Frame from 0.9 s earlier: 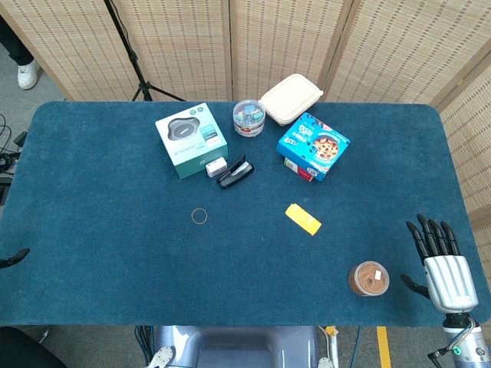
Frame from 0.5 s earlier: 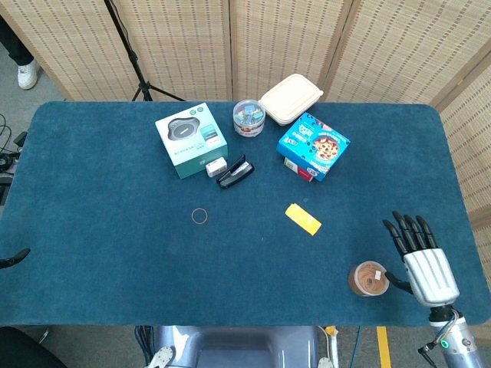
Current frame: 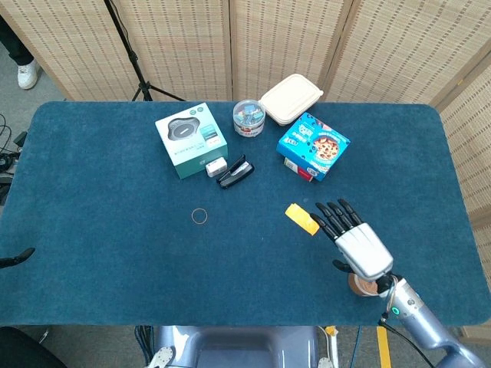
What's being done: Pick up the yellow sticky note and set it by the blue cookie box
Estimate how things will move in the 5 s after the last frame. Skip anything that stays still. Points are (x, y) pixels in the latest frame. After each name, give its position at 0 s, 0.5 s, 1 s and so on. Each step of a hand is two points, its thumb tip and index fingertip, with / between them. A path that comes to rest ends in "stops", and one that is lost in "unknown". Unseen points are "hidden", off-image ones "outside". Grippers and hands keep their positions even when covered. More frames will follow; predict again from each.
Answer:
left robot hand: (35, 248)/(0, 192) (36, 248)/(11, 187) stops
right robot hand: (333, 262)/(311, 214) (314, 236)/(291, 203) (308, 232)/(287, 205) (305, 228)/(283, 203) (302, 225)/(284, 201) (300, 221)/(288, 202) (300, 219)/(292, 205) (300, 216)/(296, 209) (300, 215)/(297, 210) (301, 214)/(299, 210) (298, 211)/(295, 206)

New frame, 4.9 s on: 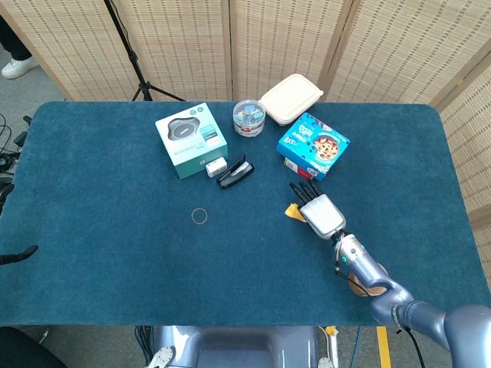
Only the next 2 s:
yellow sticky note: (298, 213) hidden hidden (306, 190) (320, 200)
left robot hand: (38, 246)/(15, 184) (36, 246)/(5, 187) (35, 246)/(0, 189) (36, 250)/(7, 191) (39, 254)/(18, 192)
right robot hand: (301, 212)/(298, 209) (286, 204)/(283, 198) (283, 194)/(280, 186) (302, 194)/(297, 167) (317, 203)/(309, 150)

